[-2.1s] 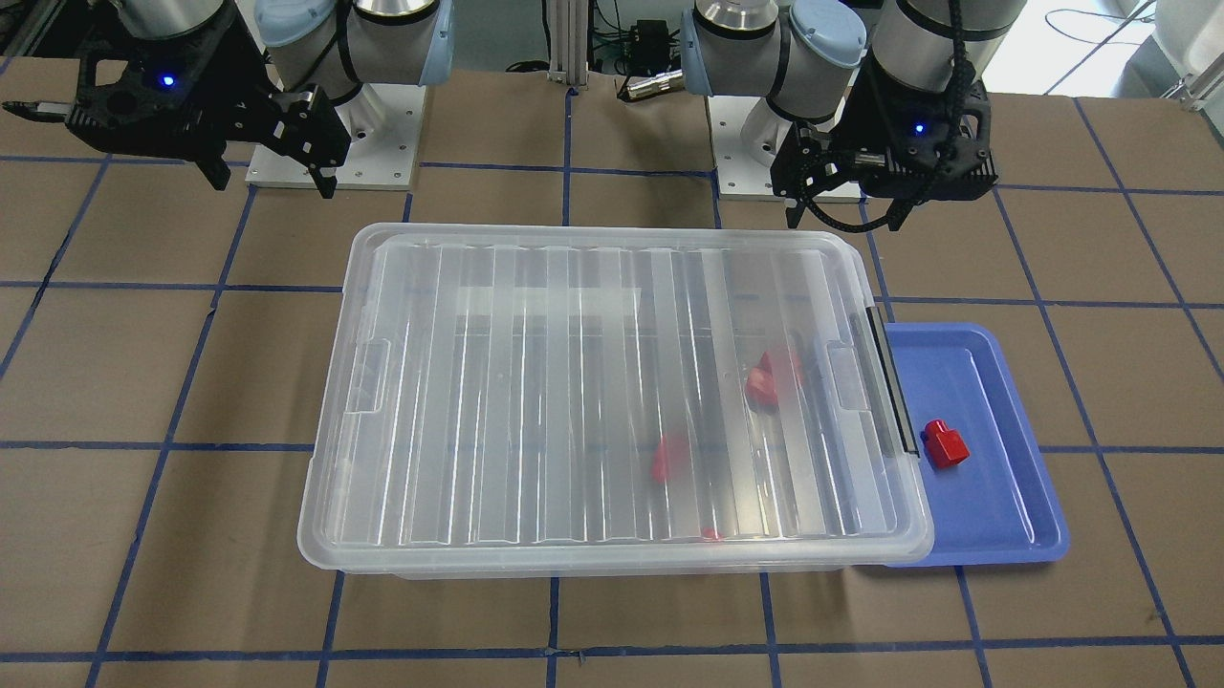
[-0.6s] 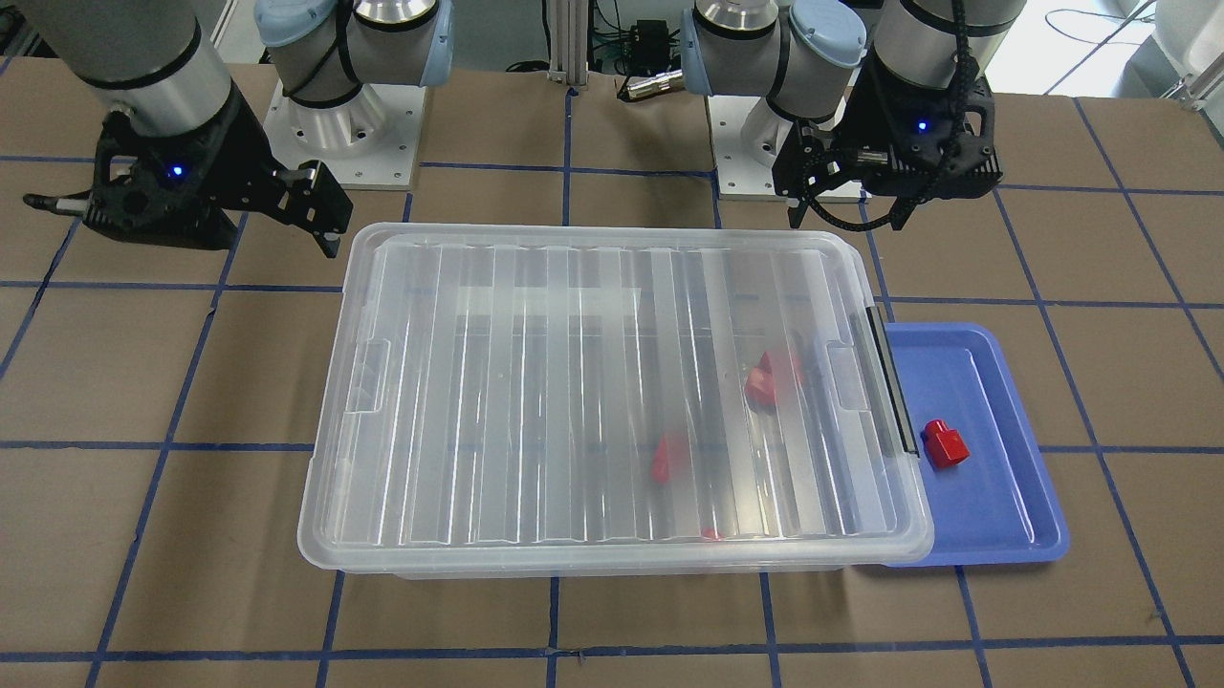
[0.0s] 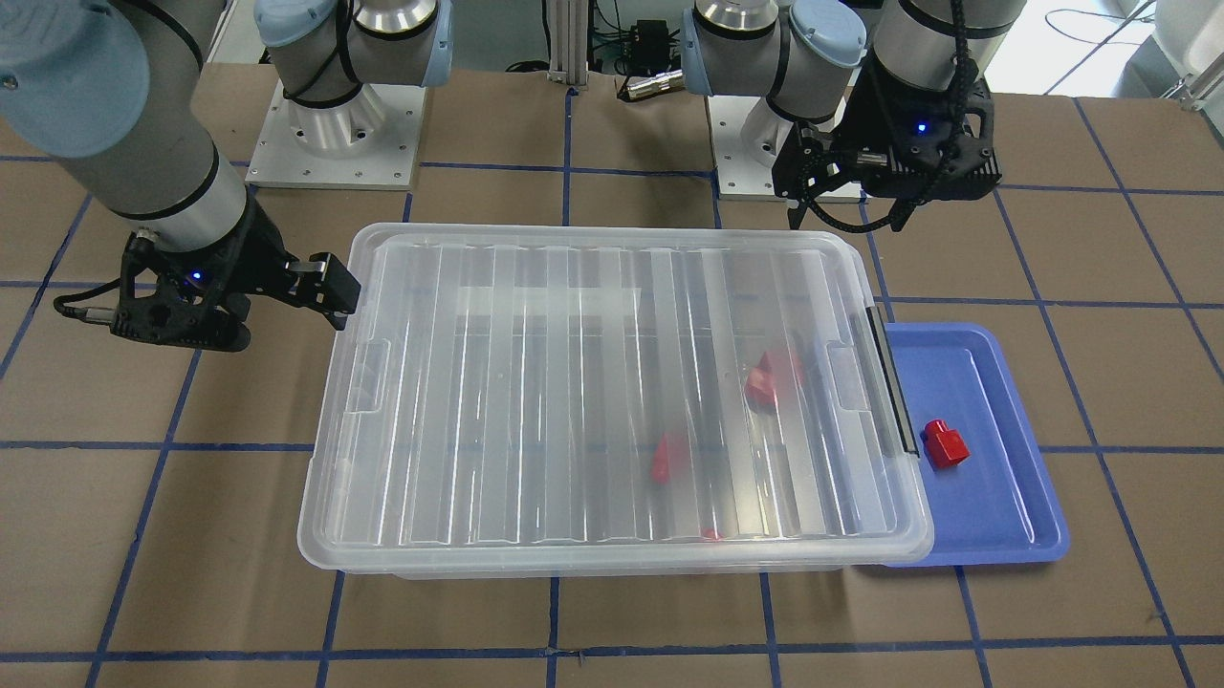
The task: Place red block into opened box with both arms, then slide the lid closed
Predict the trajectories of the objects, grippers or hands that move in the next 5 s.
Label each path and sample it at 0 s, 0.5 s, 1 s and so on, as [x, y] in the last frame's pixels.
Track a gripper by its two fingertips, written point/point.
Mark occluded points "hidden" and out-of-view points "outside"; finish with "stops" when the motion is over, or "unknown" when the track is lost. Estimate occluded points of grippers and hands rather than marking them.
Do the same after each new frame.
clear plastic lid: [610, 390] [610, 390] [610, 390] [607, 390] [605, 390] [602, 390] [568, 391] [530, 391] [485, 389] [443, 387] [416, 386]
robot's left gripper: [888, 225]/[796, 223] [886, 226]/[795, 223] [886, 226]/[794, 224] [886, 225]/[794, 223] [886, 226]/[794, 223] [885, 226]/[794, 223] [884, 226]/[793, 223] [885, 225]/[794, 222] [904, 231]/[810, 229] [922, 247]/[833, 249] [953, 269]/[873, 276]
robot's right gripper: [340, 321]/[250, 312] [345, 340]/[257, 331] [349, 361]/[264, 354] [349, 372]/[265, 365] [350, 382]/[267, 375] [337, 388]/[252, 381] [293, 393]/[208, 383] [254, 394]/[168, 383] [213, 391]/[124, 383] [170, 387]/[79, 384] [134, 386]/[40, 386]

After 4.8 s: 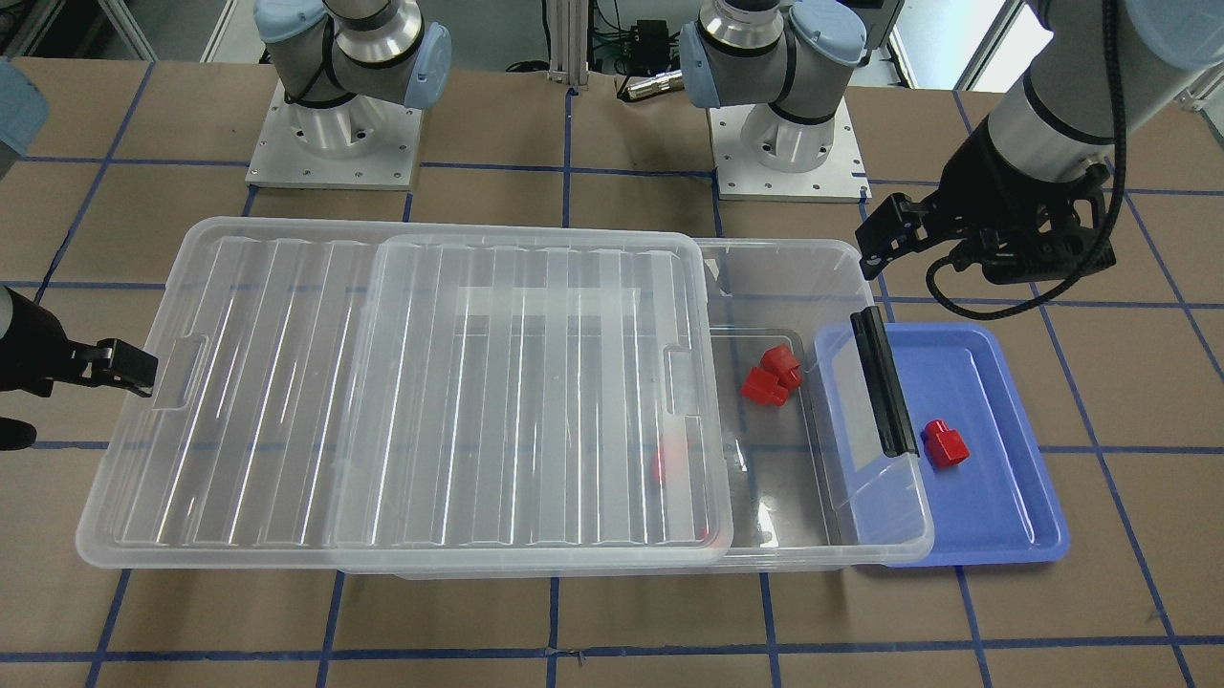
clear plastic lid: [419, 386] [409, 386] [400, 386] [390, 386] stops
red block: [945, 443] [945, 443] [945, 443] [945, 443] [946, 441] [947, 438] [949, 436] [972, 400] [912, 367] [816, 371] [780, 405]
robot's left gripper: [950, 264]/[867, 271] [997, 310]/[921, 317] [1030, 390]/[964, 398] [1009, 421]/[948, 430] [996, 446]/[939, 455] [972, 452]/[927, 458] [955, 447]/[933, 449] [1007, 426]/[982, 427] [907, 369]/[878, 370] [806, 396]/[779, 399] [785, 420]/[760, 423]
robot's right gripper: [144, 386]/[51, 385] [120, 386]/[24, 388] [113, 384]/[16, 385] [123, 344]/[26, 342] [146, 275]/[46, 271] [163, 259]/[65, 257] stops

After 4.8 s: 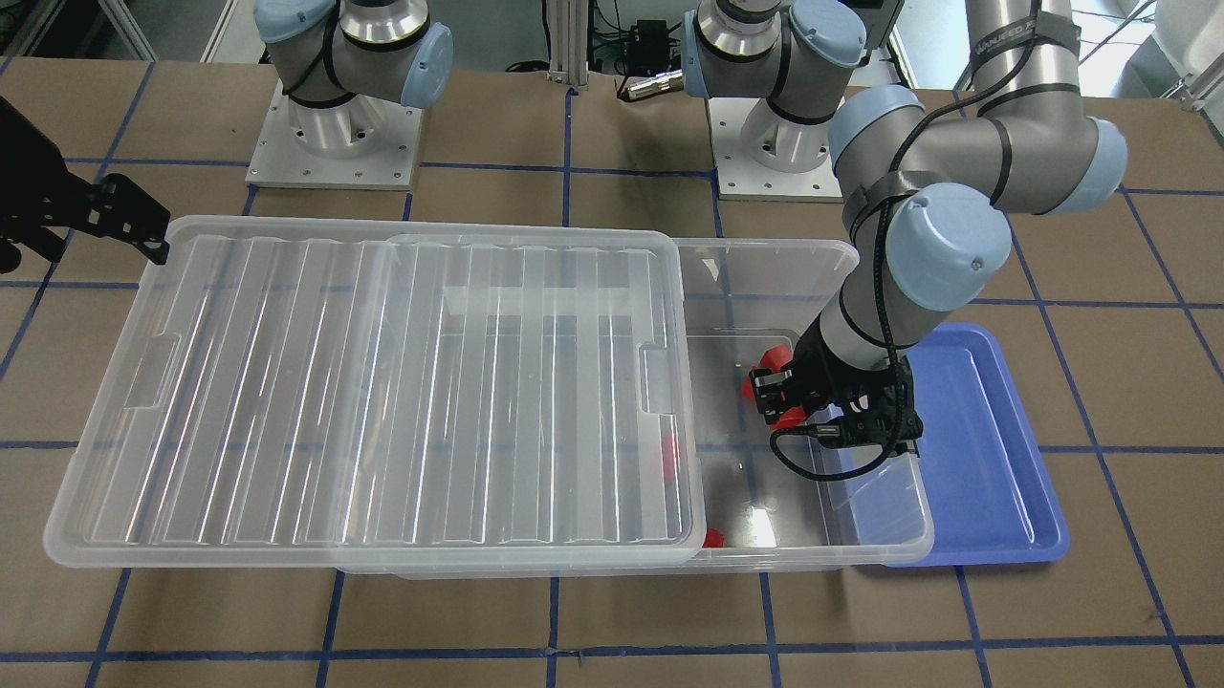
red block: [782, 401] [774, 414] [766, 426] [759, 436] stops
robot's left gripper: [790, 418]/[764, 421] [778, 427]/[753, 429] [771, 438]/[747, 440] [784, 440]/[740, 444] [796, 433]/[730, 439] [804, 418]/[733, 423] [850, 363]/[768, 369] [884, 268]/[791, 270] [892, 240]/[794, 232] [885, 249]/[791, 240] [893, 234]/[799, 233]
robot's right gripper: [161, 255]/[63, 252] [159, 257]/[61, 253] [158, 258]/[60, 254] [158, 257]/[61, 253] [157, 258]/[59, 254] [157, 262]/[59, 258] [155, 265]/[57, 261] [118, 301]/[21, 294] [63, 365]/outside [69, 379]/outside [83, 381]/outside

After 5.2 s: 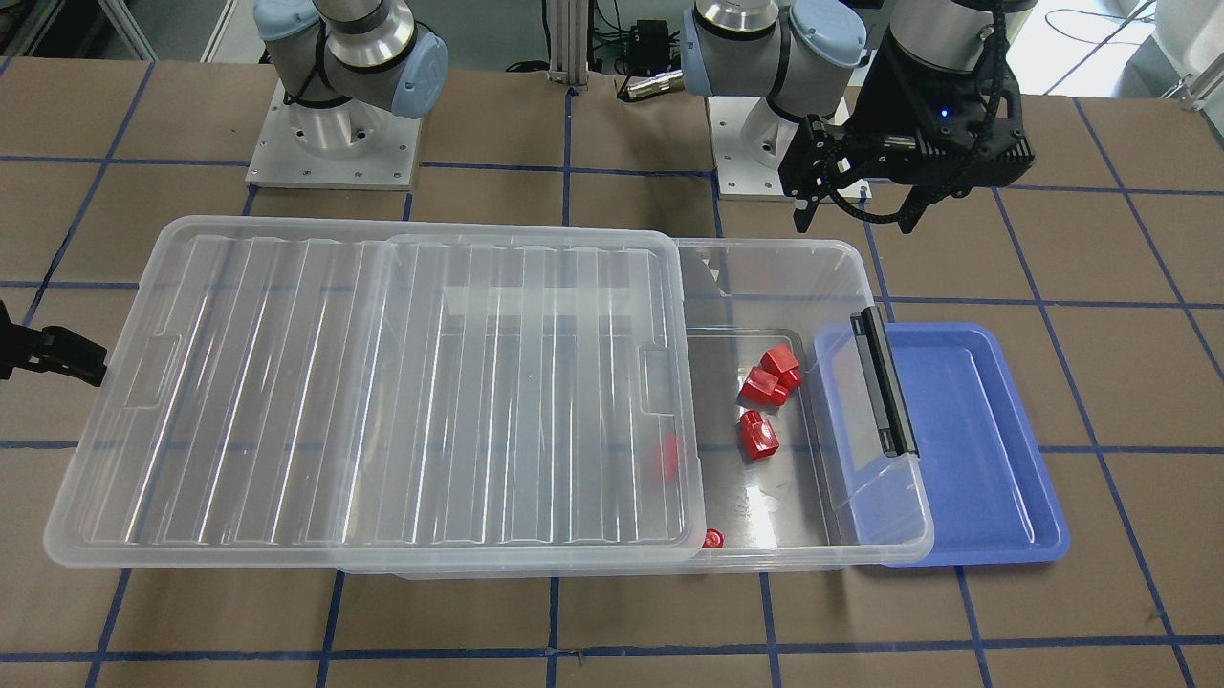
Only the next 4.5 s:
clear plastic lid: [390, 386] [410, 386] [430, 386] [479, 388] [535, 389] [592, 391] [606, 392] stops
robot's right gripper: [97, 377]/[10, 369] [108, 374]/[22, 366] [147, 380]/[61, 370] [215, 387]/[131, 371] [277, 390]/[195, 370] [309, 389]/[229, 369] [299, 387]/[215, 367] [293, 274]/[202, 253] [324, 216]/[231, 200] [330, 217]/[237, 201]

